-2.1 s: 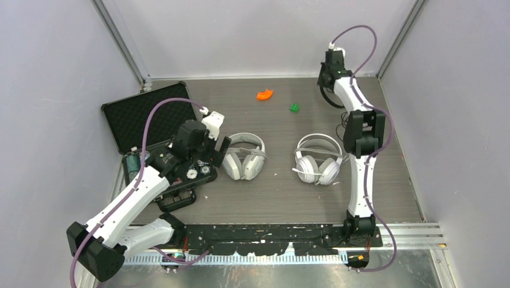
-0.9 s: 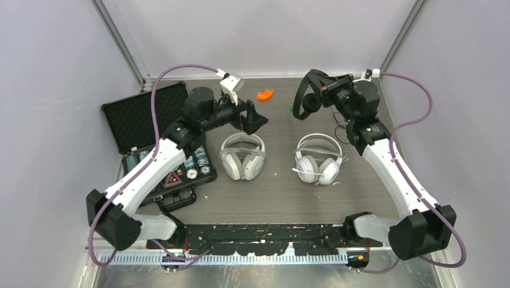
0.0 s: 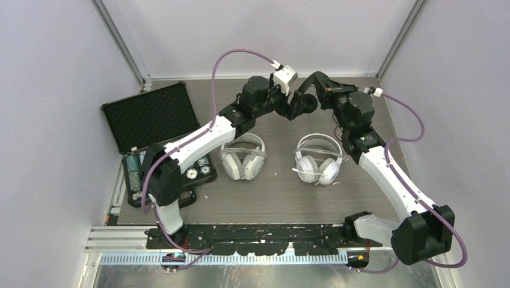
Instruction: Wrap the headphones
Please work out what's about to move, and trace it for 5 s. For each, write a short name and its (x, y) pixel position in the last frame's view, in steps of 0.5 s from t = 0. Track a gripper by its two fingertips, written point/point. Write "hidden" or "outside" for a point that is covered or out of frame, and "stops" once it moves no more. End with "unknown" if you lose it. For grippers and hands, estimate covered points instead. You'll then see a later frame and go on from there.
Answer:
black wired headphones: (304, 96) (300, 99) (290, 92) (275, 94) (274, 89) (270, 92) (272, 98) (280, 102) (285, 106) (273, 120) (263, 134)
robot's left gripper: (291, 94)/(305, 106) (295, 102)/(299, 105) (287, 89)/(291, 89) (292, 87)/(293, 87) (294, 80)/(294, 79) (290, 78)/(290, 78) (284, 86)/(284, 85) (282, 89)/(282, 89) (253, 80)/(263, 86) (236, 97)/(245, 121) (247, 94)/(254, 118)
robot's right gripper: (316, 77)/(316, 77) (304, 76)/(305, 81) (299, 98)/(308, 92) (280, 117)/(286, 106) (264, 112)/(270, 105) (262, 108)/(262, 107) (261, 113)/(262, 112) (265, 116)/(265, 115) (279, 104)/(280, 103) (271, 107)/(270, 107) (270, 125)/(269, 125)

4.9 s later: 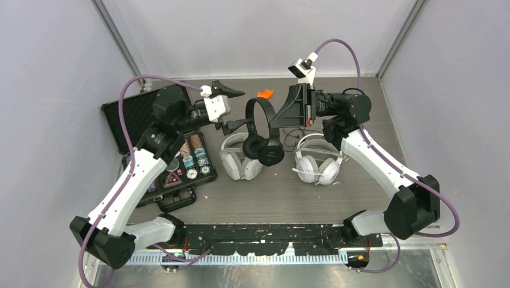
black wired headphones: (263, 134) (263, 134) (263, 134) (259, 135) (253, 111) (247, 86) (246, 74) (249, 76) (250, 88) (258, 120) (260, 148)
robot's left gripper: (245, 95)/(252, 119) (256, 92)/(261, 114) (262, 95)/(265, 112) (264, 103)/(264, 104) (243, 89)/(243, 90) (220, 66)/(221, 67) (225, 69)/(225, 69) (231, 74)/(232, 74) (242, 85)/(242, 85) (248, 111)/(249, 111) (249, 137)/(250, 137)
robot's right gripper: (269, 124)/(268, 124) (267, 124)/(266, 124) (264, 123)/(264, 124) (265, 122)/(263, 122) (286, 89)/(292, 86) (285, 112)/(295, 101) (272, 121)/(281, 108) (265, 116)/(271, 107) (259, 112)/(259, 111) (256, 104)/(257, 104) (262, 97)/(263, 97)

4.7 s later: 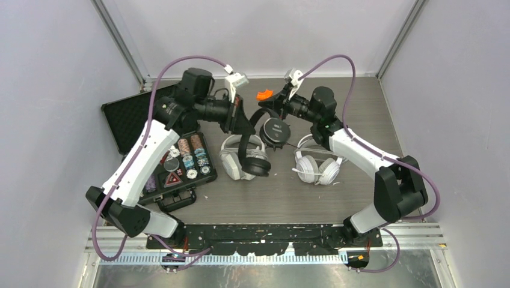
black wired headphones: (264, 142) (256, 154) (250, 147) (249, 136) (249, 126) (248, 119) (248, 118) (248, 104) (252, 86) (253, 71) (255, 66)
robot's left gripper: (255, 130)/(255, 131) (242, 142)/(243, 142) (231, 133)/(231, 133) (229, 123)/(230, 123) (228, 113)/(229, 113) (226, 107)/(227, 108) (226, 107)/(227, 107) (227, 103)/(228, 103) (229, 86)/(230, 86) (230, 77)/(231, 77) (232, 73)/(233, 73)
robot's right gripper: (260, 102)/(260, 102) (266, 99)/(266, 99) (270, 104)/(270, 104) (261, 113)/(262, 113) (259, 117)/(259, 117) (268, 106)/(269, 106) (262, 106)/(263, 106) (249, 109)/(249, 109) (250, 111)/(252, 110) (258, 121)/(261, 118) (257, 117)/(265, 111)

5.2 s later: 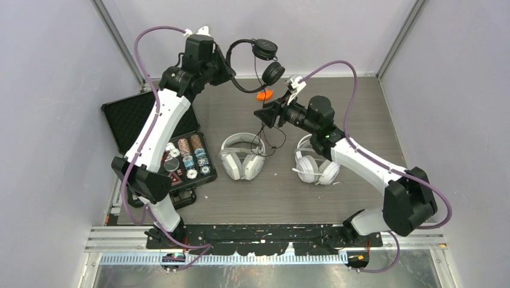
black wired headphones: (256, 65) (248, 54) (250, 55) (250, 56) (249, 58) (229, 51) (202, 44) (198, 42) (219, 53) (227, 54) (229, 37)
robot's left gripper: (233, 73)/(234, 73) (226, 63)/(227, 62) (229, 63)/(230, 63) (230, 64)/(231, 63) (230, 64)/(231, 63) (207, 62)/(207, 61) (182, 58)/(183, 57) (178, 54)/(179, 53) (202, 63)/(202, 63) (210, 65)/(211, 65) (210, 41)/(211, 41)
robot's right gripper: (255, 112)/(263, 106) (267, 120)/(278, 112) (280, 127)/(291, 126) (284, 140)/(295, 142) (281, 133)/(282, 133) (334, 105)/(334, 105) (384, 93)/(384, 93) (382, 101)/(383, 102) (351, 103)/(363, 109) (305, 81)/(317, 83) (269, 115)/(279, 115)

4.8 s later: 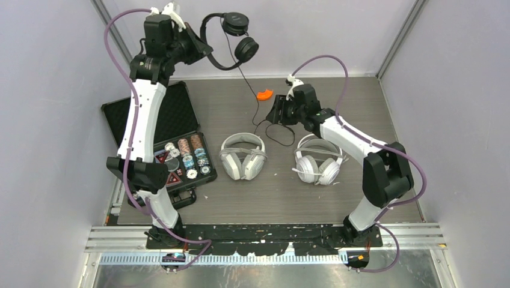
black wired headphones: (229, 41) (229, 30) (229, 21) (230, 21) (231, 22) (226, 24) (195, 27) (166, 30) (145, 33) (123, 37) (110, 39)
robot's left gripper: (210, 49)/(211, 48) (211, 28)/(212, 27) (213, 28)/(214, 27) (215, 28)/(215, 28) (214, 28)/(215, 28) (209, 31)/(209, 30) (172, 46)/(173, 45) (150, 46)/(151, 45) (127, 50)/(128, 49) (107, 56)/(108, 55) (97, 59)/(97, 58)
robot's right gripper: (268, 117)/(279, 117) (259, 120)/(268, 120) (243, 125)/(252, 127) (233, 122)/(243, 125) (234, 119)/(243, 122) (245, 126)/(245, 126) (347, 94)/(347, 94) (393, 100)/(393, 100) (404, 96)/(404, 96) (458, 88)/(458, 88) (497, 94)/(497, 95)

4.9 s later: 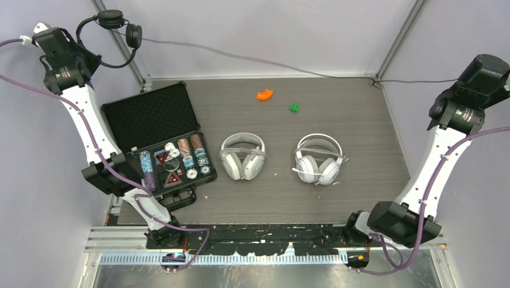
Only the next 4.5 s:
black wired headphones: (110, 38) (108, 43) (127, 43) (148, 42) (183, 43) (219, 47) (235, 51) (241, 62) (244, 77) (243, 83)
robot's left gripper: (97, 59)/(97, 58) (95, 64)/(96, 63) (99, 64)/(99, 63) (123, 57)/(123, 56) (166, 54)/(167, 53) (205, 51)/(205, 51) (219, 56)/(220, 56) (224, 59)/(225, 59) (231, 76)/(232, 76) (225, 84)/(226, 84)
robot's right gripper: (493, 93)/(493, 93) outside outside (394, 74)/(396, 75) (381, 91)/(393, 96) (293, 78)/(305, 74) (239, 100)/(249, 86) (237, 96)/(239, 93) (260, 91)/(260, 91) (268, 97)/(268, 97)

